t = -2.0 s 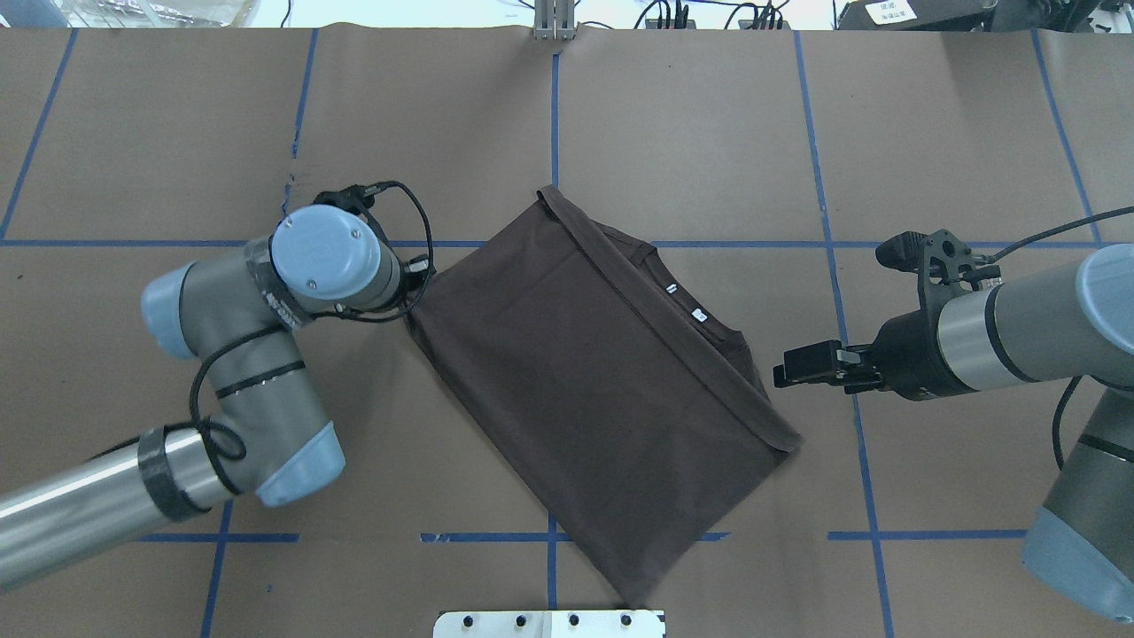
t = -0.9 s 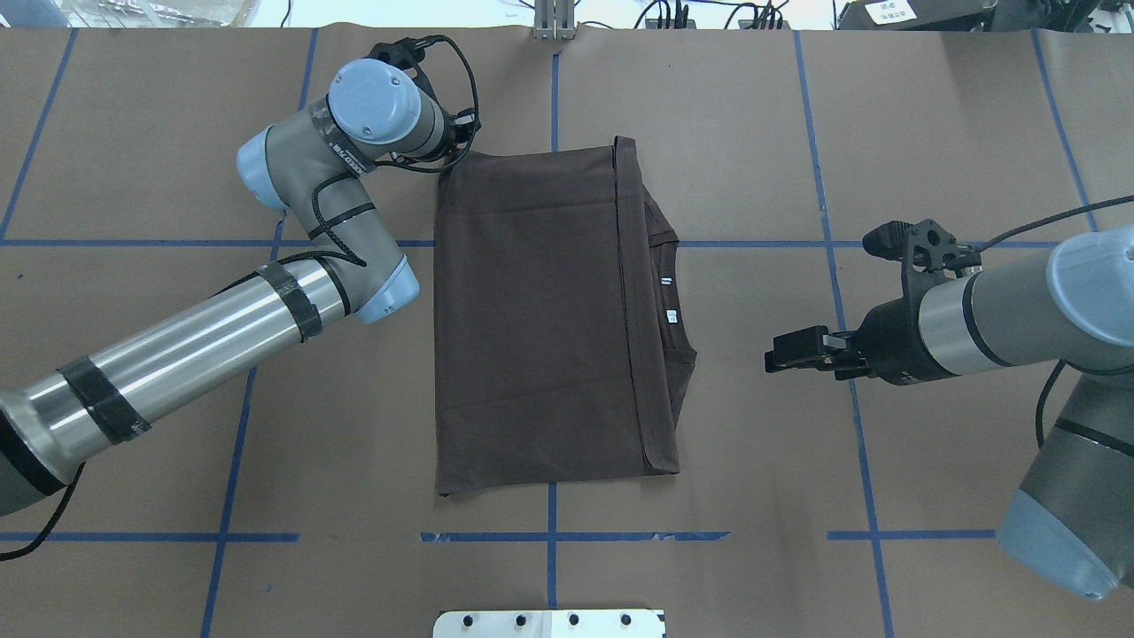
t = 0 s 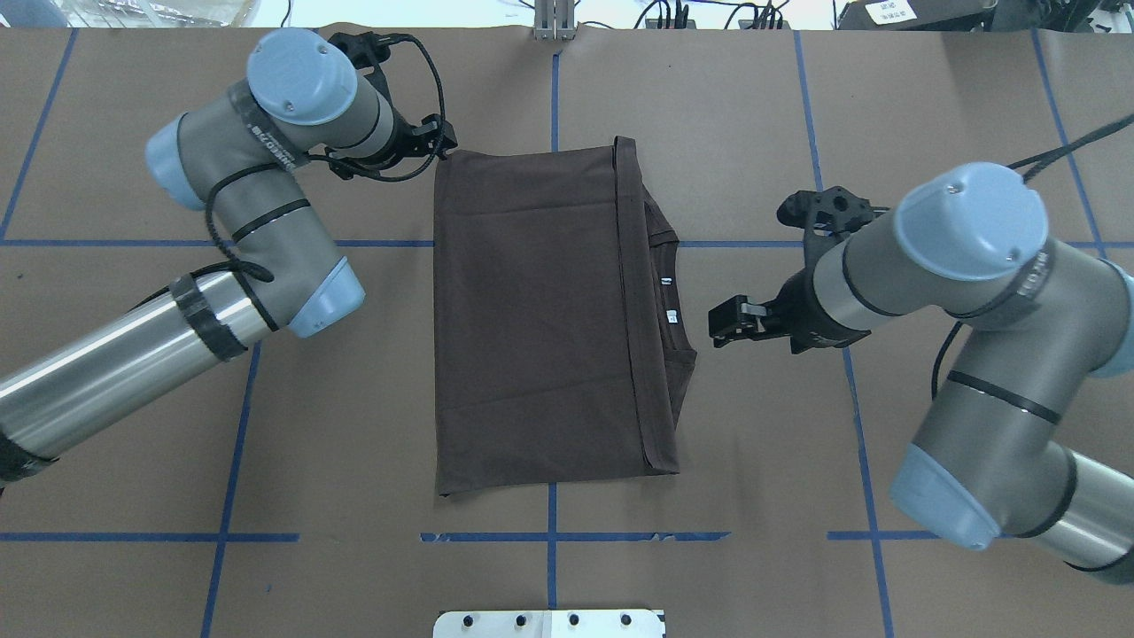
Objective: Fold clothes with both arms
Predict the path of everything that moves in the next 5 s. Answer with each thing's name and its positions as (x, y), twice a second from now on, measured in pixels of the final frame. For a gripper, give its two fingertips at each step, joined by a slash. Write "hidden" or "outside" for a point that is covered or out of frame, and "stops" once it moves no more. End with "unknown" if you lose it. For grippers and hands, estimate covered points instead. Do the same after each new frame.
robot's left gripper: (380, 171)/(441, 154) (356, 226)/(424, 209) (353, 245)/(423, 229) stops
robot's right gripper: (721, 341)/(791, 346) (659, 392)/(731, 387) (641, 433)/(711, 423) (627, 442)/(695, 430) (636, 451)/(703, 440) (648, 454)/(715, 442) (661, 444)/(728, 433) (696, 437)/(763, 426) (715, 432)/(785, 418) (637, 392)/(704, 377) (630, 393)/(695, 378)

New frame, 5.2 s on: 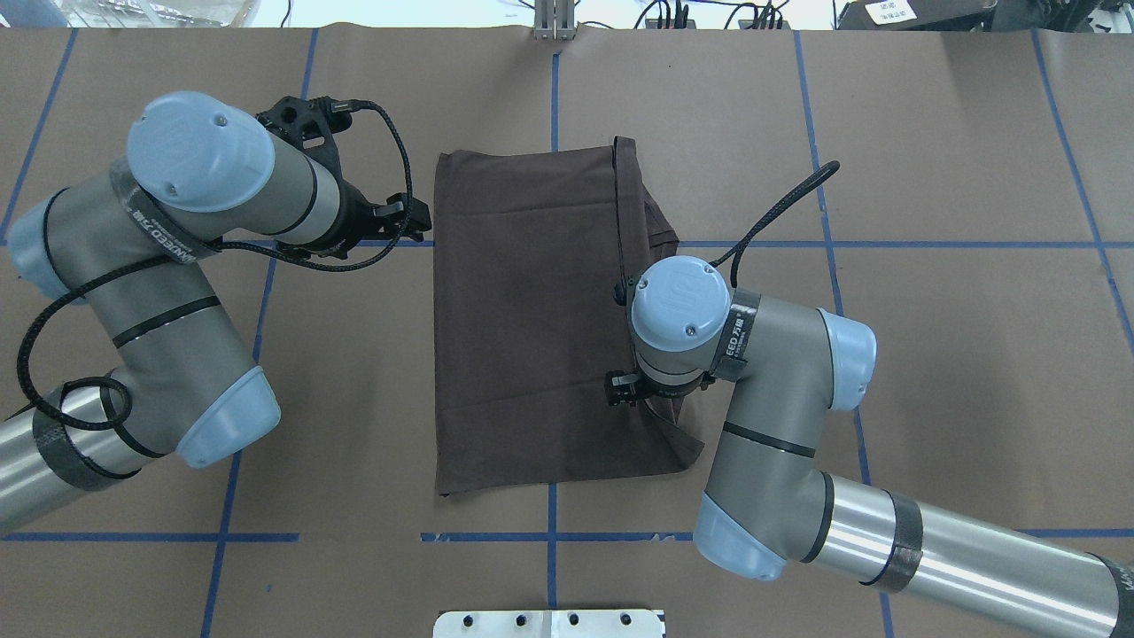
dark brown T-shirt: (556, 317) (556, 317) (556, 317) (556, 317) (556, 317) (556, 317) (556, 317) (556, 317) (557, 317) (561, 319) (579, 328)
robot's right gripper: (635, 399)/(699, 384) (646, 413)/(710, 399) (661, 407)/(726, 394) (708, 401)/(775, 389) (700, 382)/(768, 369) (636, 372)/(700, 355) (629, 397)/(679, 378) (640, 401)/(659, 393) (651, 398)/(653, 397) (686, 391)/(687, 391) (735, 410)/(739, 409)

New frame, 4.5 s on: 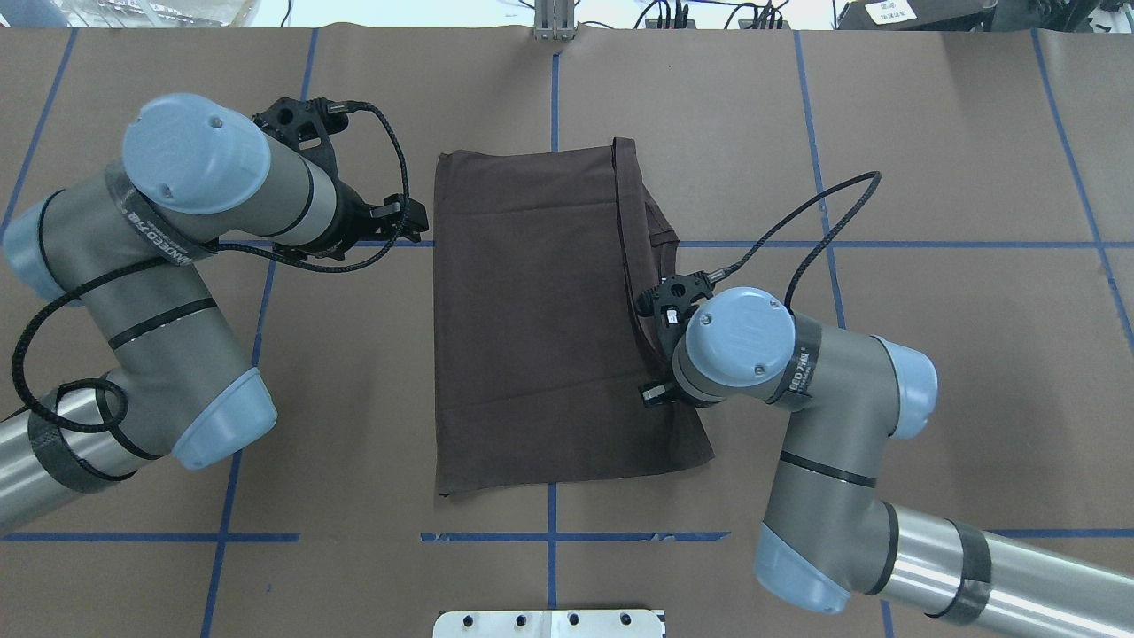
dark brown T-shirt: (560, 319) (578, 327) (596, 335) stops
robot's left gripper: (345, 250)/(415, 235) (344, 251)/(413, 235) (346, 255)/(415, 238) (409, 373)/(473, 340) (456, 506)/(515, 467) (464, 541)/(518, 501) (465, 524)/(513, 488) (474, 521)/(517, 488) (487, 512)/(509, 496) (496, 500)/(497, 499) (488, 491)/(490, 490)
robot's right gripper: (682, 390)/(683, 390) (736, 409)/(738, 409) (709, 375)/(752, 369) (684, 323)/(751, 318) (679, 309)/(747, 306) (679, 307)/(747, 305) (682, 303)/(751, 301) (685, 303)/(753, 300) (687, 303)/(756, 301) (688, 304)/(756, 302) (671, 335)/(739, 352)

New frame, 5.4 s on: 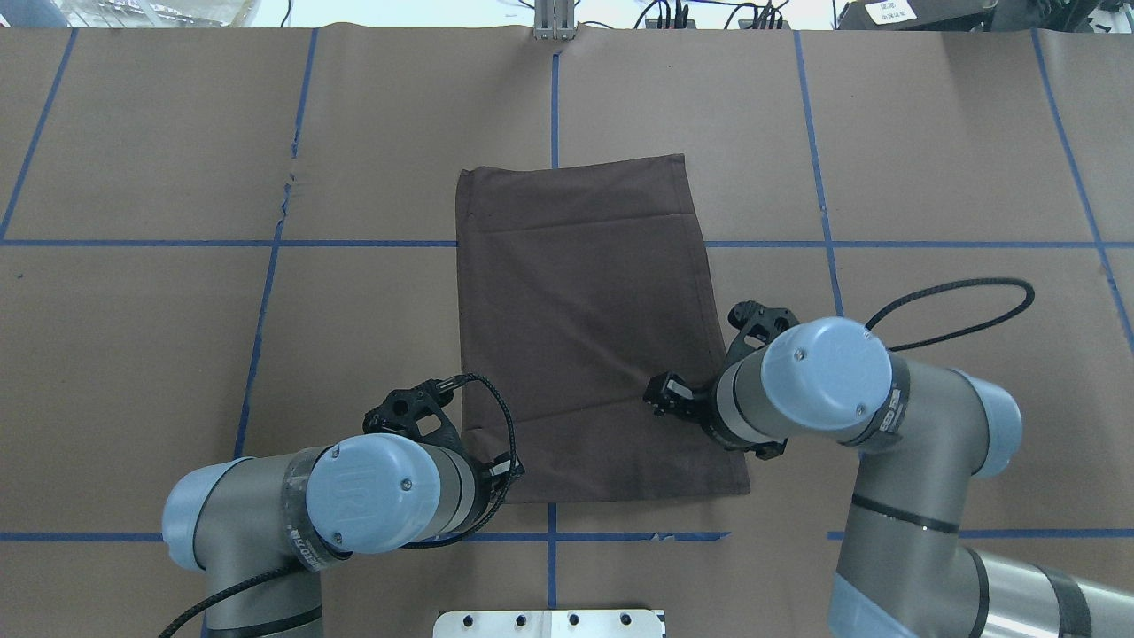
dark brown T-shirt: (595, 335) (595, 335) (595, 335) (595, 335) (595, 338) (592, 337) (580, 360) (568, 384) (562, 373) (561, 326) (557, 313)
robot's left gripper: (487, 489)/(488, 488) (485, 486)/(487, 485) (486, 485)/(488, 484) (486, 483)/(487, 482) (485, 481)/(487, 480) (486, 480)/(487, 480) (468, 491)/(469, 490) (459, 565)/(460, 564) (455, 501)/(457, 500) (443, 333)/(445, 332) (411, 202)/(432, 191)
robot's right gripper: (662, 408)/(726, 439) (676, 448)/(736, 484) (685, 458)/(745, 493) (694, 468)/(735, 491) (693, 474)/(713, 486) (680, 463)/(684, 465) (671, 470)/(675, 472) (663, 512)/(667, 514) (658, 440)/(662, 442) (651, 306)/(654, 309) (641, 201)/(662, 211)

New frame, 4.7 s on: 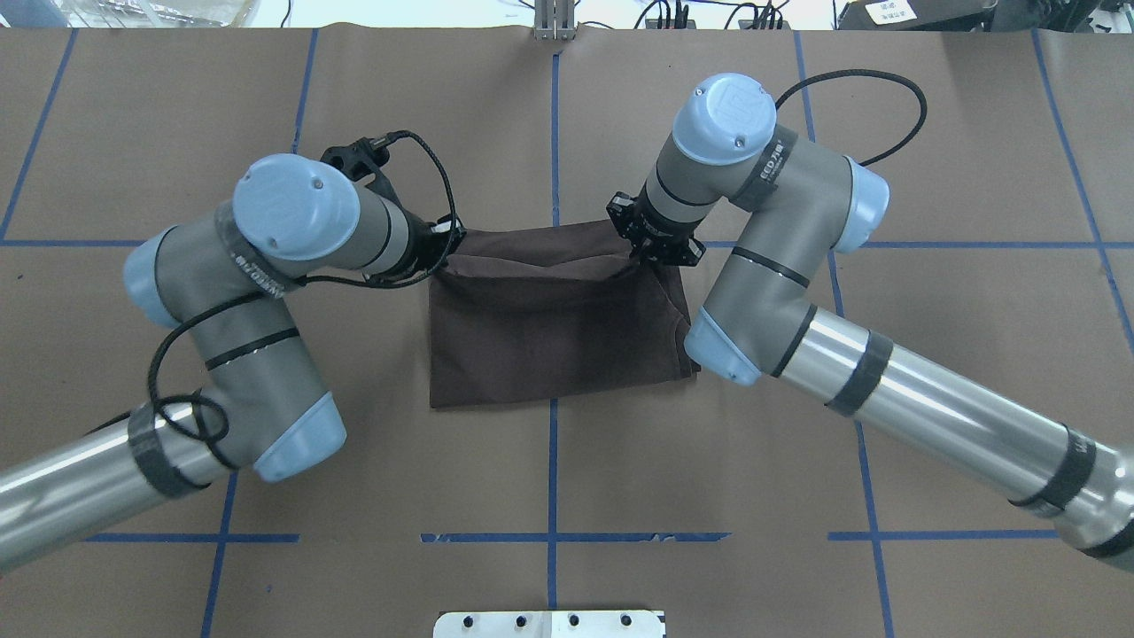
robot's left gripper: (438, 261)/(441, 260) (376, 170)/(419, 151) (267, 143)/(328, 128) outside/(34, 119) outside outside outside outside stops
robot's right gripper: (639, 255)/(642, 257) (651, 164)/(692, 182) (758, 107)/(820, 119) (999, 100)/(1069, 94) outside outside outside outside outside stops

